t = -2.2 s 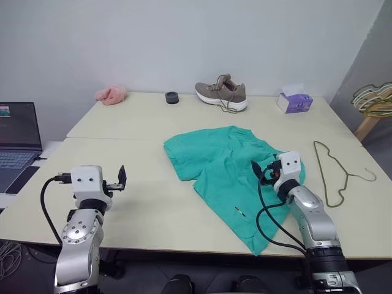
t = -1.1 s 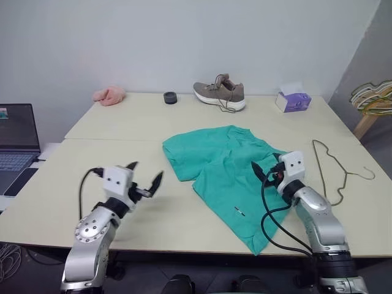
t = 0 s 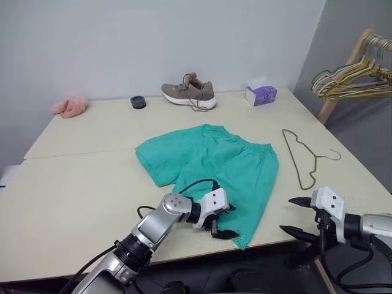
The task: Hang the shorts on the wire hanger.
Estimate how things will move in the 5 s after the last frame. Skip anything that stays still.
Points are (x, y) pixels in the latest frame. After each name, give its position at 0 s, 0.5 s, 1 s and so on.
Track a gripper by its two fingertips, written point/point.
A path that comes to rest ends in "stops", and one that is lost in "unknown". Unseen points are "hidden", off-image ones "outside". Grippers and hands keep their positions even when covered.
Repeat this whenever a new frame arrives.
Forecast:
teal shorts: (214, 173) (202, 169) (189, 163) (185, 161) (187, 174) (193, 204) (194, 216) (195, 213) (192, 215) (186, 218) (186, 218)
green wire hanger: (305, 158) (306, 158) (308, 159) (314, 160) (316, 161) (317, 161) (316, 161) (317, 161) (312, 159) (298, 159) (270, 153)
left gripper: (236, 209)/(240, 235) (202, 200)/(205, 213) (163, 189)/(165, 193) (151, 183)/(152, 185) (149, 200)/(150, 202) (150, 244)/(151, 247) (149, 256)/(149, 271) (162, 215)/(163, 246) (183, 179)/(190, 206) (192, 177)/(197, 204) (173, 161)/(184, 183)
right gripper: (279, 226)/(288, 200) (266, 208)/(273, 183) (248, 187)/(254, 162) (234, 179)/(237, 165) (241, 191)/(242, 189) (256, 225)/(257, 222) (258, 247)/(254, 232) (269, 218)/(270, 195) (296, 170)/(315, 163) (300, 181)/(310, 178) (288, 166)/(291, 164)

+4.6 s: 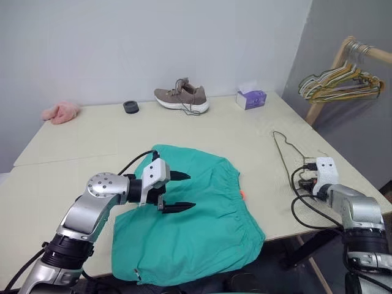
green wire hanger: (296, 160) (263, 151) (222, 146) (191, 147) (183, 156) (186, 159) (192, 169) (198, 179) (204, 181) (236, 174) (270, 180)
left gripper: (191, 177)/(196, 204) (169, 157)/(181, 178) (156, 152)/(169, 166) (153, 160)/(164, 173) (163, 183)/(168, 193) (168, 191)/(169, 193) (168, 193)/(169, 195) (168, 195)/(169, 198) (170, 184)/(173, 197) (160, 170)/(169, 189) (158, 170)/(168, 190)
right gripper: (298, 182)/(303, 180) (286, 162)/(288, 160) (256, 147)/(257, 145) (233, 140)/(233, 138) (225, 143)/(226, 141) (223, 157)/(224, 149) (225, 173)/(226, 167) (226, 188)/(227, 185) (231, 195)/(232, 193) (258, 197)/(259, 195) (288, 212)/(290, 210)

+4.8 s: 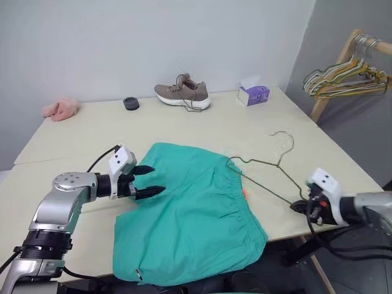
teal shorts: (187, 217) (181, 220) (177, 223) (178, 221) stops
green wire hanger: (271, 176) (268, 185) (266, 194) (272, 198) (267, 197) (263, 194) (275, 184) (278, 191) (278, 190) (266, 191) (254, 184)
left gripper: (156, 169)/(166, 188) (162, 171)/(170, 192) (166, 174)/(173, 195) (165, 176)/(172, 198) (164, 175)/(171, 197) (163, 173)/(171, 195) (161, 173)/(170, 194) (160, 173)/(169, 194) (160, 173)/(169, 194) (160, 172)/(169, 193) (159, 168)/(170, 188)
right gripper: (290, 207)/(291, 205) (286, 219)/(288, 217) (284, 229)/(285, 227) (287, 233)/(289, 231) (284, 232)/(286, 229) (282, 227)/(283, 225) (294, 218)/(295, 216) (296, 227)/(297, 224) (297, 225)/(298, 223) (285, 226)/(286, 223) (270, 217)/(271, 215)

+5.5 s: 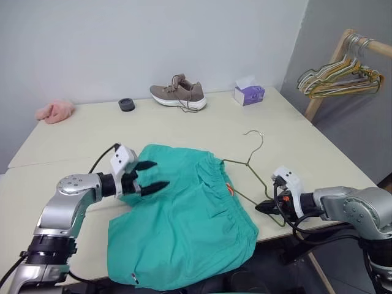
teal shorts: (179, 220) (176, 219) (171, 222) (171, 222) (171, 221) (169, 222) (168, 222) (174, 218) (196, 212) stops
green wire hanger: (243, 176) (214, 173) (205, 175) (203, 174) (207, 173) (208, 155) (204, 140) (200, 136) (193, 149) (190, 164) (187, 167)
left gripper: (157, 164)/(170, 183) (164, 145)/(173, 169) (175, 167)/(176, 194) (175, 184)/(176, 187) (176, 186)/(177, 189) (177, 175)/(177, 176) (178, 166)/(178, 167) (174, 163)/(175, 165) (166, 183)/(167, 185) (158, 192)/(158, 195) (152, 193)/(153, 195)
right gripper: (255, 208)/(256, 206) (241, 192)/(243, 190) (234, 190)/(235, 187) (235, 189)/(236, 184) (248, 198)/(248, 182) (254, 225)/(259, 199) (220, 227)/(230, 211) (226, 208)/(227, 205) (251, 175)/(252, 173) (250, 173)/(251, 171) (251, 171)/(251, 169)

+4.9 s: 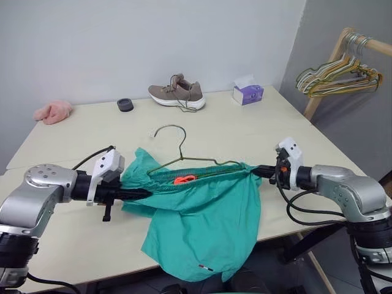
teal shorts: (197, 213) (201, 212) (205, 211) (208, 214) (208, 214) (211, 212) (238, 203) (309, 196) (380, 190) (383, 207) (375, 170)
green wire hanger: (187, 167) (191, 171) (195, 177) (199, 180) (202, 181) (212, 178) (266, 167) (358, 175) hidden hidden hidden
left gripper: (152, 192)/(153, 195) (157, 195)/(158, 197) (164, 197)/(165, 200) (169, 198)/(170, 201) (171, 197)/(172, 199) (169, 184)/(172, 190) (165, 159)/(174, 175) (218, 159)/(221, 186) (247, 154)/(250, 185) (254, 147)/(259, 178) (263, 144)/(269, 176)
right gripper: (250, 171)/(251, 170) (243, 174)/(244, 169) (233, 178)/(236, 168) (234, 185)/(238, 170) (232, 189)/(234, 182) (237, 191)/(238, 189) (283, 191)/(284, 189) (361, 207)/(363, 205) outside outside outside

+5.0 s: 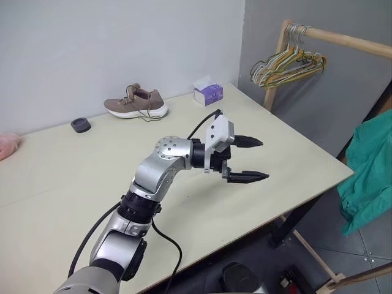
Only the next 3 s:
teal shorts: (375, 170) (379, 183) (381, 175) (386, 199) (372, 183) (387, 217) (385, 266)
left gripper: (263, 144)/(269, 176) (266, 145)/(272, 178) (262, 144)/(268, 175) (244, 146)/(252, 174) (242, 146)/(250, 173) (160, 132)/(187, 138) (112, 159)/(139, 159)
right gripper: outside outside outside outside outside (269, 126)/(301, 118) (239, 148)/(261, 140)

